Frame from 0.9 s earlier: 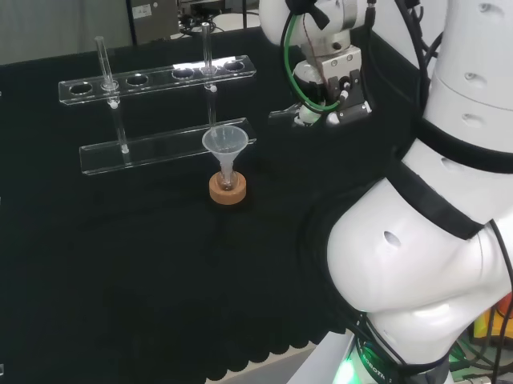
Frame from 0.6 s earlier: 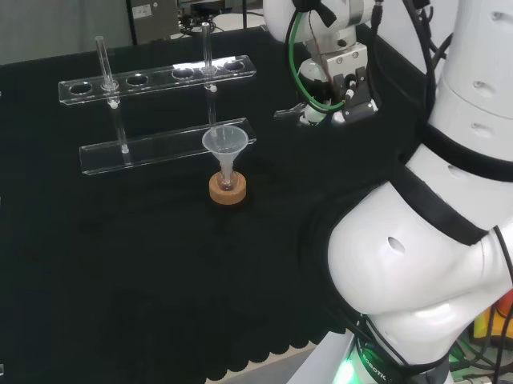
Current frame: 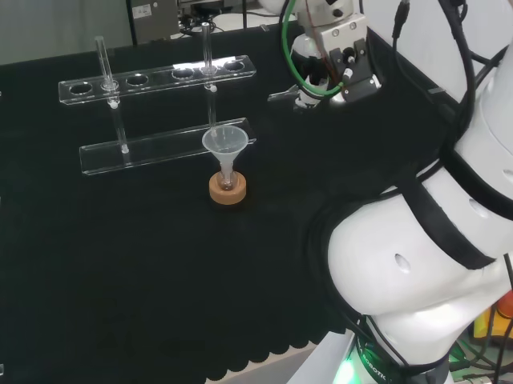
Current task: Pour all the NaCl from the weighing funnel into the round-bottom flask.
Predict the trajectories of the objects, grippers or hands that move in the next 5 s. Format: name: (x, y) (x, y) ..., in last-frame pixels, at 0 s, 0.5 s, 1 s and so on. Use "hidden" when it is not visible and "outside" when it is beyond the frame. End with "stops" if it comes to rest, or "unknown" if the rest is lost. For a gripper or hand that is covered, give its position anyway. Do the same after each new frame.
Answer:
clear glass weighing funnel: (293, 94) (280, 99) (269, 106) (259, 112) (257, 115) (254, 117) (252, 118) (247, 121) stops
robot's hand: (304, 100) (289, 104) (277, 110) (273, 114) (270, 117) (270, 118) (267, 119) (265, 120) (263, 119) stops

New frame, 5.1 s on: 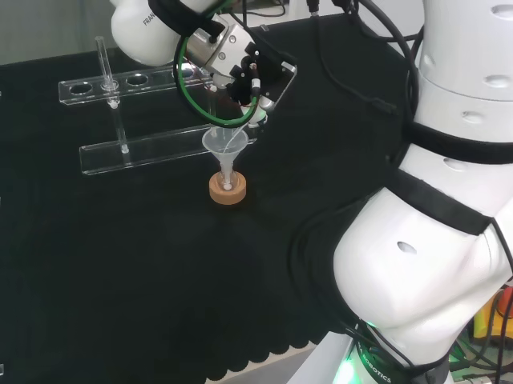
clear glass weighing funnel: (244, 122) (243, 123) (241, 125) (237, 125) (234, 125) (232, 124) (229, 123) (228, 122) (228, 121) (229, 119) (231, 118)
robot's hand: (262, 116) (260, 117) (258, 117) (253, 116) (250, 115) (247, 114) (245, 112) (245, 110) (248, 105) stops

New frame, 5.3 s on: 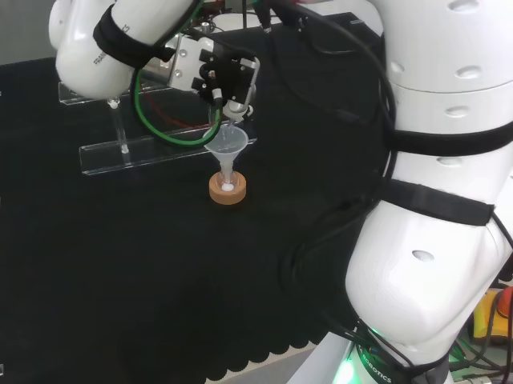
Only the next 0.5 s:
clear glass weighing funnel: (232, 117) (245, 105)

